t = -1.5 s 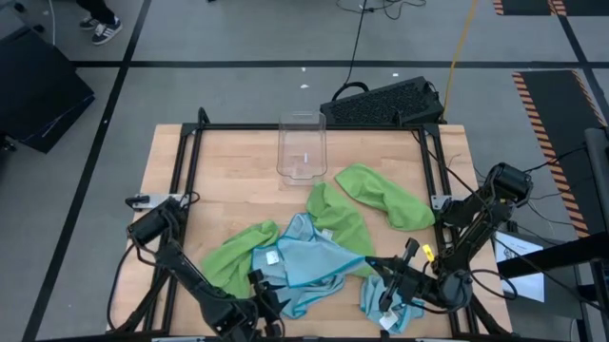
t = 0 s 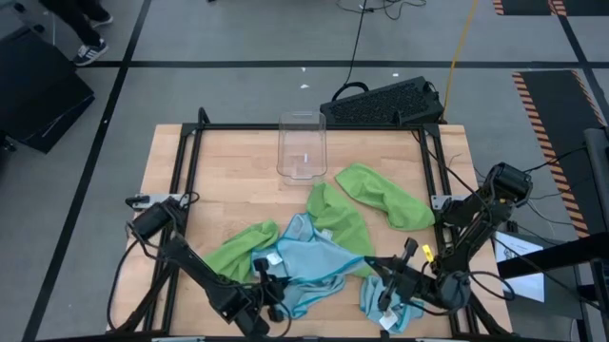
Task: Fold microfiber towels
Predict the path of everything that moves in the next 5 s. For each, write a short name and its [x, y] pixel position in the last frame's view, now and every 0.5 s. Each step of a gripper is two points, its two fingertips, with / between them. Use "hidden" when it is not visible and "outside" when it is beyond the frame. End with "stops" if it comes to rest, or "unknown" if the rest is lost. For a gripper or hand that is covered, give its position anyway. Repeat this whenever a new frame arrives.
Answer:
light blue microfiber towel: [309, 254] [310, 251] [311, 248] [315, 231] [324, 201] [324, 222] [323, 262] [322, 258] [322, 240] [322, 246] [321, 250]
robot's left gripper: [292, 278]/[292, 279] [292, 265]/[294, 271] [291, 259]/[291, 259] [276, 215]/[276, 215] [276, 165]/[276, 165] [278, 247]/[278, 247] [281, 293]/[281, 293] [283, 276]/[283, 276] [270, 227]/[270, 227] [278, 264]/[278, 264] [290, 285]/[290, 286]
robot's right gripper: [365, 257]/[365, 257] [351, 244]/[351, 244] [350, 244]/[350, 244] [356, 216]/[357, 216] [379, 150]/[379, 150] [366, 240]/[366, 240] [368, 282]/[368, 282] [358, 272]/[358, 272] [367, 234]/[367, 233] [364, 246]/[364, 246] [360, 258]/[360, 258]

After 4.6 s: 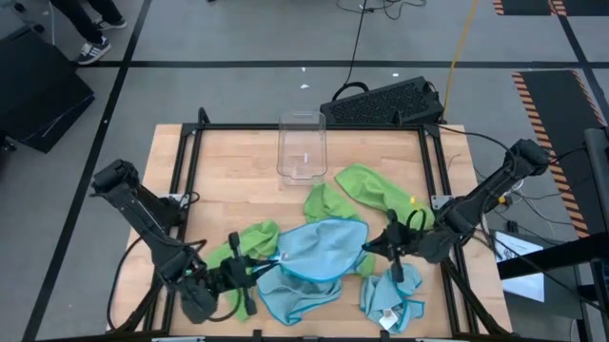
robot's left gripper: [280, 262]/[280, 262] [289, 294]/[289, 295] [275, 301]/[275, 302] [273, 253]/[273, 253] [276, 301]/[276, 302] [261, 291]/[262, 291] [272, 248]/[272, 248] [279, 254]/[279, 256] [276, 263]/[278, 272] [277, 255]/[280, 265] [278, 246]/[282, 255]
robot's right gripper: [362, 248]/[362, 248] [363, 268]/[363, 267] [369, 280]/[369, 279] [356, 254]/[356, 254] [370, 292]/[370, 291] [374, 295]/[374, 295] [359, 249]/[360, 249] [357, 245]/[357, 245] [357, 250]/[357, 250] stops

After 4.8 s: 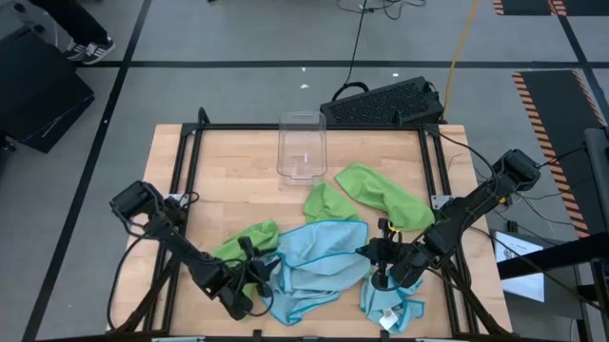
light blue microfiber towel: [320, 256] [320, 256] [320, 256] [320, 256] [317, 245] [317, 217] [321, 213] [318, 249] [316, 255] [312, 253] [315, 258]
robot's left gripper: [277, 249]/[281, 259] [279, 249]/[281, 255] [274, 244]/[277, 252] [274, 248]/[274, 249] [272, 234]/[272, 234] [258, 169]/[258, 169] [265, 221]/[265, 222] [258, 262]/[258, 263] [263, 280]/[263, 281] [262, 242]/[262, 242] [265, 276]/[265, 277]
robot's right gripper: [356, 251]/[356, 251] [356, 251]/[356, 251] [356, 251]/[356, 251] [356, 251]/[356, 251] [353, 237]/[353, 237] [379, 167]/[379, 167] [376, 214]/[376, 214] [385, 248]/[385, 248] [374, 266]/[374, 266] [361, 258]/[361, 257] [371, 283]/[371, 282]

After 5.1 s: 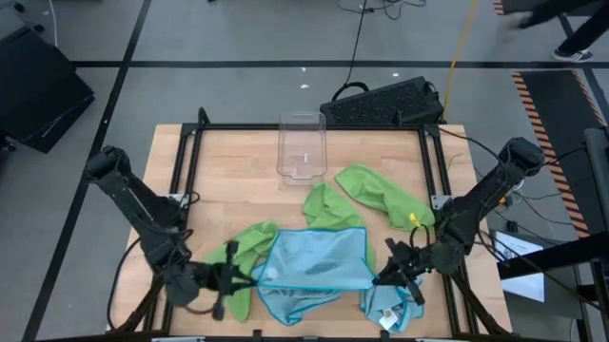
robot's left gripper: [260, 286]/[260, 286] [257, 290]/[257, 290] [255, 243]/[255, 243] [263, 259]/[263, 260] [262, 232]/[262, 232] [263, 226]/[263, 226] [262, 214]/[267, 223] [269, 223]/[273, 230] [265, 217]/[267, 222] [271, 216]/[274, 221] [279, 225]/[281, 231]
robot's right gripper: [373, 284]/[373, 284] [380, 302]/[379, 302] [366, 281]/[366, 281] [367, 283]/[367, 283] [362, 248]/[362, 248] [359, 240]/[360, 239] [357, 239]/[360, 231] [355, 244]/[357, 236] [353, 234]/[354, 230] [352, 229]/[352, 227] [354, 250]/[354, 245]

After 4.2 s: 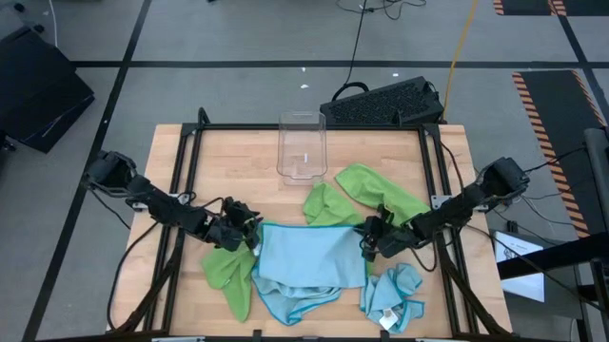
robot's left gripper: [260, 214]/[263, 219] [274, 220]/[276, 225] [296, 233]/[298, 239] [344, 262]/[345, 269] [359, 273]/[359, 290] [357, 277]/[358, 295] [359, 273]/[360, 290] [357, 274]/[357, 275] [361, 274]/[362, 275] [362, 278]/[362, 278] [359, 270]/[362, 285]
robot's right gripper: [353, 229]/[354, 227] [352, 234]/[353, 232] [354, 257]/[354, 249] [369, 259]/[369, 250] [377, 261]/[376, 252] [376, 264]/[375, 255] [376, 265]/[374, 255] [376, 265]/[374, 256] [369, 282]/[365, 269] [363, 278]/[360, 268] [360, 272]/[360, 271]

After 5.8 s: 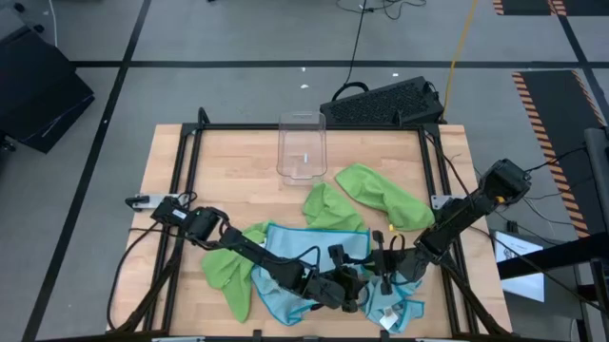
light blue microfiber towel: [315, 256] [315, 256] [315, 256] [315, 256] [315, 257] [315, 259] [315, 259] [315, 259] [312, 259] [319, 245] [339, 204]
robot's left gripper: [363, 261]/[368, 281] [360, 259]/[364, 274] [358, 256]/[362, 267] [358, 272]/[358, 273] [361, 280]/[361, 280] [361, 287]/[361, 287] [361, 287]/[361, 288] [360, 287]/[360, 288] [358, 286]/[358, 286] [346, 261]/[347, 261] [332, 183]/[332, 184]
robot's right gripper: [354, 266]/[354, 266] [353, 265]/[353, 265] [352, 264]/[352, 264] [357, 273]/[356, 269] [358, 271]/[356, 260] [362, 264]/[360, 254] [363, 252]/[361, 244] [364, 247]/[364, 242] [364, 246]/[364, 245] [361, 243]/[361, 242] [374, 173]/[374, 173]

